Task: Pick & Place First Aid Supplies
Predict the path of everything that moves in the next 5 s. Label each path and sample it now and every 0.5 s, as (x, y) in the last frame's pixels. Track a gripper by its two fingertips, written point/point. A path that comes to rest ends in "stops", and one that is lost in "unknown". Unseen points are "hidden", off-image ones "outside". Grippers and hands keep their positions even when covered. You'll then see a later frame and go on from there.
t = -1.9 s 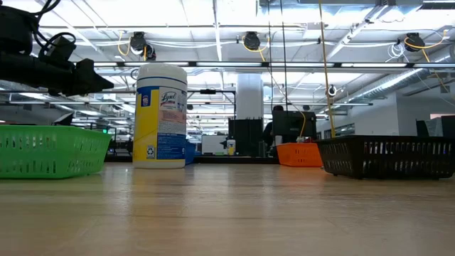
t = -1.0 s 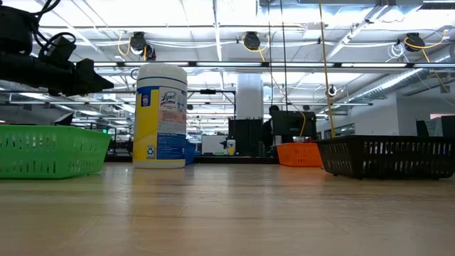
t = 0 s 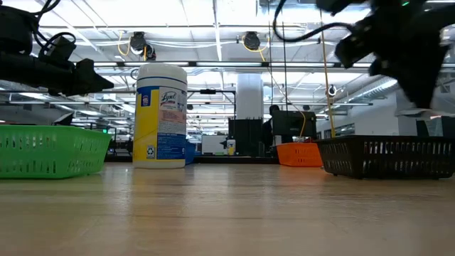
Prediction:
white gauze packet: (425, 114) (384, 124) hidden hidden hidden hidden hidden hidden hidden hidden hidden
white gauze packet: hidden hidden hidden hidden hidden hidden hidden hidden hidden (435, 115) (394, 121)
robot's right gripper: (422, 103)/(422, 103) (386, 115)/(386, 115) (375, 136)/(373, 135) (426, 118)/(417, 119) outside outside outside outside outside outside (377, 108)/(377, 108)

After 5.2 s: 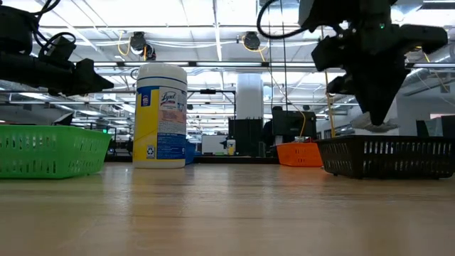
robot's right gripper: (375, 119)/(372, 119) (353, 122)/(350, 123) (344, 116)/(360, 116) (352, 115)/(370, 114) (358, 132)/(376, 129) (361, 155)/(377, 154) (362, 155)/(362, 155) (346, 130)/(346, 130) (316, 124)/(316, 124) (308, 146)/(308, 145) (300, 141)/(307, 141)

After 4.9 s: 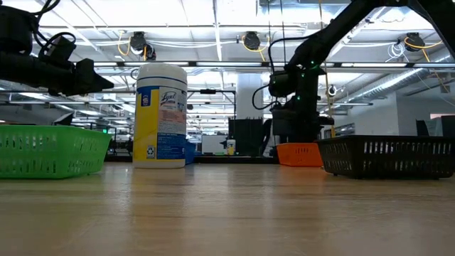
robot's right gripper: (303, 145)/(308, 145) (306, 126)/(314, 126) (323, 125)/(332, 124) (331, 134)/(340, 133) (334, 145)/(341, 144) (335, 150)/(339, 149) (340, 144)/(340, 144) (350, 126)/(350, 126) (332, 115)/(332, 115) (311, 118)/(311, 118) (307, 139)/(307, 139)

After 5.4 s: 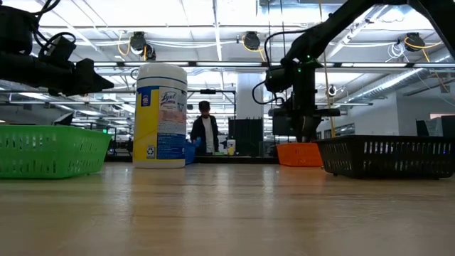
robot's right gripper: (304, 139)/(310, 139) (306, 121)/(315, 120) (315, 122)/(324, 121) (331, 146)/(341, 145) (327, 158)/(335, 157) (330, 159)/(338, 159) (332, 158)/(339, 158) (324, 158)/(329, 158) (325, 159)/(325, 159) (340, 129)/(340, 129) (322, 121)/(322, 121)

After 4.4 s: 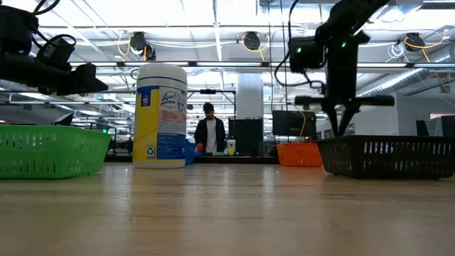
robot's right gripper: (339, 135)/(339, 135) (325, 121)/(325, 121) (309, 128)/(309, 128) (311, 137)/(312, 137) (294, 123)/(305, 124) (305, 114)/(316, 114) (333, 129)/(346, 129) (333, 144)/(346, 144) (330, 159)/(341, 157) (345, 155)/(345, 155) (348, 132)/(348, 132)

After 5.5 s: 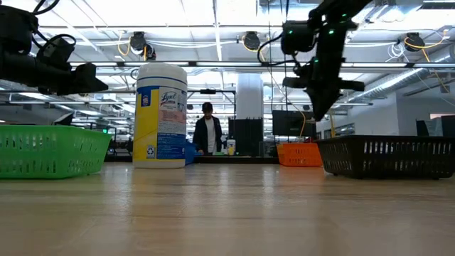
robot's right gripper: (318, 115)/(318, 115) (305, 129)/(305, 129) (300, 141)/(301, 141) (296, 127)/(305, 126) (328, 125)/(335, 124) (351, 134)/(358, 132) (351, 147)/(357, 145) (354, 154)/(356, 152) (355, 151)/(356, 151) (353, 128)/(353, 128) (321, 122)/(321, 122)

